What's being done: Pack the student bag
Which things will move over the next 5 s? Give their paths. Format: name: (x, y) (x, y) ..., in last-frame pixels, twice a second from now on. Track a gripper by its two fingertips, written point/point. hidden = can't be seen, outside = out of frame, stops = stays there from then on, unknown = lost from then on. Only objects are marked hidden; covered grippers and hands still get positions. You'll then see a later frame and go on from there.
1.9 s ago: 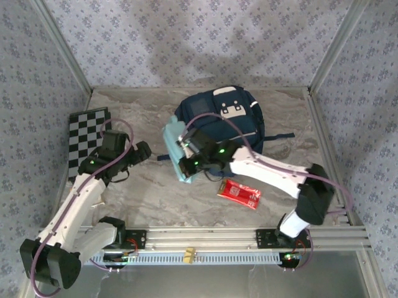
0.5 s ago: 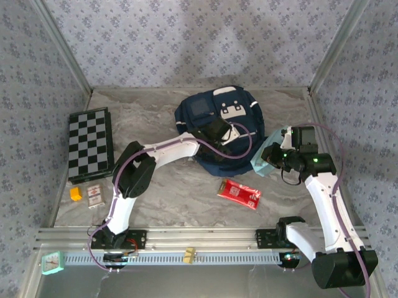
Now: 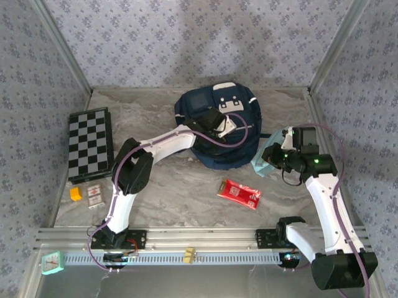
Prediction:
navy blue backpack: (220, 125) (218, 133) (216, 135) (215, 135) (216, 134) (216, 133) (216, 134) (216, 135) (213, 135) stops
light teal pencil pouch: (272, 151) (259, 156) (225, 140) (220, 141) (219, 135) (220, 130) (218, 128) (215, 128) (208, 131) hidden hidden
robot's left gripper: (219, 140)/(220, 140) (212, 116)/(212, 116) (209, 118)/(209, 118) (207, 117)/(207, 117) (208, 118)/(208, 118) (207, 117)/(207, 117) (205, 117)/(205, 117) (206, 118)/(206, 118) (205, 118)/(205, 118) (205, 118)/(205, 118) (205, 125)/(206, 125)
robot's right gripper: (263, 155)/(265, 156) (251, 161)/(252, 162) (219, 146)/(221, 147) (221, 150)/(228, 149) (213, 154)/(214, 154) (204, 140)/(208, 140) (238, 121)/(245, 125) (230, 114)/(235, 116) (220, 125)/(222, 126) (221, 128)/(225, 130) (233, 129)/(235, 130)

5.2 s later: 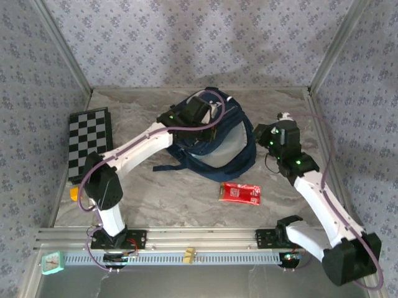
robot's left gripper: (211, 134)/(212, 134) (181, 143)/(193, 142) (168, 143)/(175, 138) (174, 142)/(180, 137) (183, 134)/(183, 133) (186, 136)/(186, 136) (191, 143)/(191, 143) stops
robot's right gripper: (256, 128)/(260, 130) (239, 151)/(247, 155) (220, 149)/(229, 154) (219, 147)/(228, 152) (222, 149)/(231, 154) (236, 137)/(244, 143) (230, 125)/(243, 129) (208, 156)/(221, 157) (198, 149)/(207, 151) (203, 152)/(209, 153) (203, 155)/(209, 156)

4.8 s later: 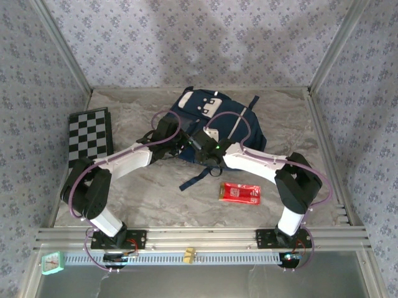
robot's left gripper: (189, 141)/(189, 141) (188, 141)/(188, 141) (188, 141)/(188, 141) (188, 141)/(188, 141) (188, 141)/(188, 141) (187, 141)/(187, 141) (185, 140)/(185, 140) (176, 131)/(176, 131) (172, 113)/(175, 110) (185, 144)/(190, 136) (195, 146)/(199, 139)
robot's right gripper: (202, 153)/(210, 154) (202, 155)/(207, 155) (201, 154)/(204, 154) (201, 154)/(204, 154) (213, 160)/(214, 160) (207, 162)/(213, 162) (209, 160)/(209, 160) (232, 161)/(232, 161) (208, 150)/(209, 150) stops

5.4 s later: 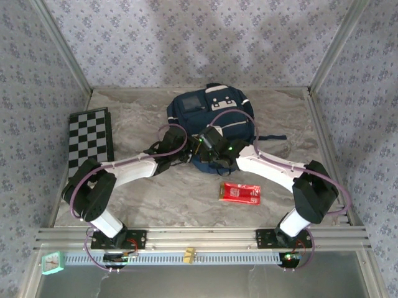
navy blue backpack: (212, 127) (212, 129) (212, 129) (213, 128) (214, 128) (214, 128) (210, 130) (204, 133) (200, 134) stops
robot's left gripper: (198, 145)/(199, 144) (191, 143)/(191, 143) (182, 133)/(182, 133) (162, 123)/(167, 115) (194, 147)/(198, 136) (200, 147)/(202, 142) (186, 139)/(187, 138) (171, 139)/(171, 139) (152, 142)/(157, 137) (167, 150)/(179, 142) (168, 145)/(183, 137)
robot's right gripper: (207, 152)/(207, 152) (218, 156)/(218, 156) (238, 152)/(238, 152) (215, 150)/(215, 150) (214, 151)/(214, 151) (214, 150)/(214, 150) (221, 149)/(221, 149) (227, 146)/(227, 146) (228, 141)/(240, 142) (208, 126)/(220, 129) (203, 132)/(210, 133)

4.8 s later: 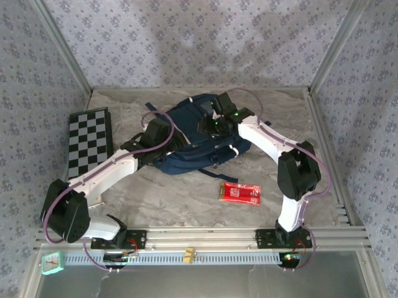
robot's left gripper: (167, 148)/(181, 140) (166, 138)/(181, 131) (163, 132)/(185, 128) (176, 139)/(199, 138) (176, 142)/(198, 139) (176, 140)/(198, 136) (171, 140)/(181, 137) (176, 140)/(184, 138) (179, 139)/(180, 139) (181, 141)/(182, 141) (206, 146)/(207, 147)
robot's right gripper: (202, 129)/(212, 132) (204, 131)/(204, 131) (207, 129)/(207, 129) (207, 127)/(207, 127) (208, 127)/(208, 127) (208, 125)/(208, 126) (208, 126)/(208, 126) (208, 126)/(208, 126) (207, 125)/(208, 126) (211, 123)/(212, 123) (218, 112)/(227, 118)

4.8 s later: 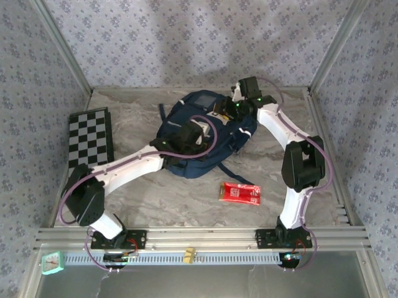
navy blue backpack: (204, 132) (204, 133) (202, 132) (201, 131) (198, 134) (197, 133) (195, 132) (196, 129) (197, 127) stops
robot's left gripper: (204, 148)/(205, 148) (206, 146)/(207, 147) (203, 148)/(203, 148) (193, 144)/(193, 144) (208, 148)/(208, 148) (205, 148)/(205, 148) (198, 147)/(199, 147) (172, 146)/(172, 146) (173, 139)/(173, 139) (170, 148)/(182, 150) (185, 167)/(200, 167)
robot's right gripper: (215, 111)/(221, 115) (212, 127)/(220, 133) (215, 135)/(216, 135) (223, 123)/(223, 123) (224, 125)/(232, 133) (219, 133)/(222, 136) (224, 128)/(224, 128) (228, 123)/(228, 123) (229, 117)/(229, 117) (238, 117)/(250, 124) (256, 161)/(272, 170)

